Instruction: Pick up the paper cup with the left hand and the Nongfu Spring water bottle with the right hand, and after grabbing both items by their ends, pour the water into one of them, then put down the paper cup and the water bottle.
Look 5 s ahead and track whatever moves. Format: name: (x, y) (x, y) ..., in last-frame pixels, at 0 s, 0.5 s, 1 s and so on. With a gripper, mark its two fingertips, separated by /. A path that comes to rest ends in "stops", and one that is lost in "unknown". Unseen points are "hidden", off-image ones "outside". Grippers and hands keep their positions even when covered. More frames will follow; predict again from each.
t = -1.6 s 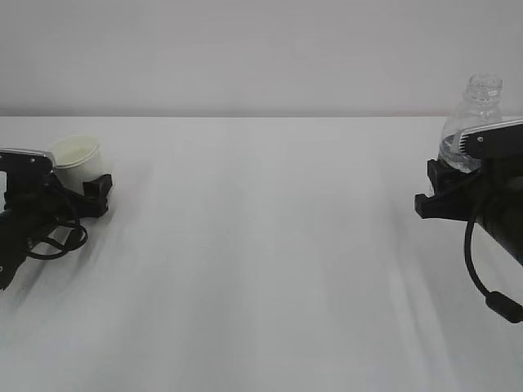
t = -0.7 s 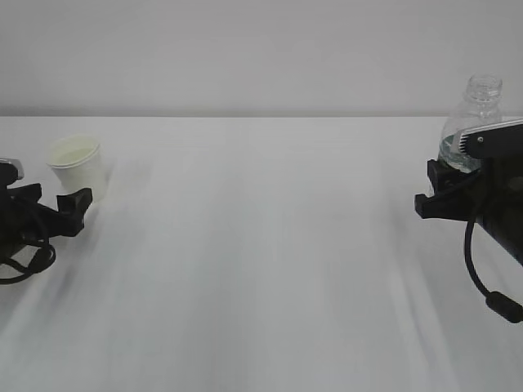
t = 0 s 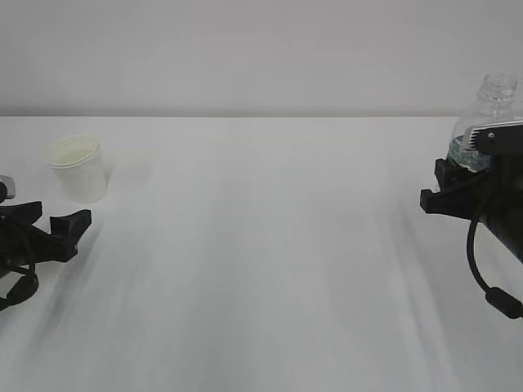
clear water bottle with green label: (473, 153) (458, 155) (443, 158) (427, 163) (421, 166) stops
robot's left gripper: (47, 209)/(87, 216) (50, 210)/(89, 216) (51, 210)/(89, 217) (51, 210)/(89, 217) (51, 210)/(89, 217) (51, 210)/(89, 217) (51, 210)/(89, 217) (51, 209)/(89, 216) (46, 207)/(85, 213) (29, 207)/(71, 213) (13, 194)/(57, 201)
robot's right gripper: (441, 169)/(478, 164) (438, 158)/(475, 154) (418, 171)/(452, 166) (403, 178)/(434, 173) (398, 179)/(429, 175) (398, 183)/(428, 180) (392, 182)/(433, 177) (391, 182)/(433, 178) (401, 186)/(444, 180) (410, 189)/(456, 184) (421, 189)/(469, 183)

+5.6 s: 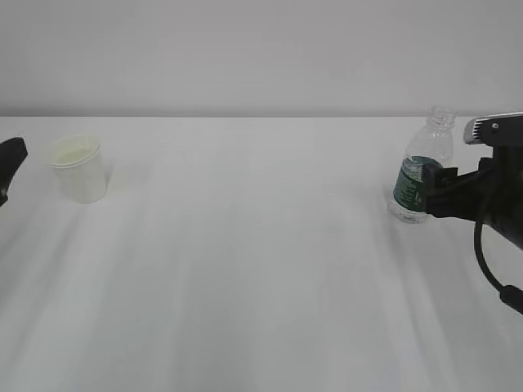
robot's left gripper: outside/(19, 143) outside outside outside outside outside stops
robot's right gripper: (427, 174)/(477, 167) (436, 158)/(489, 149) (443, 159)/(496, 154) (441, 163)/(493, 168) (449, 161)/(502, 163) (468, 149)/outside (484, 168)/outside (502, 192)/outside outside outside outside

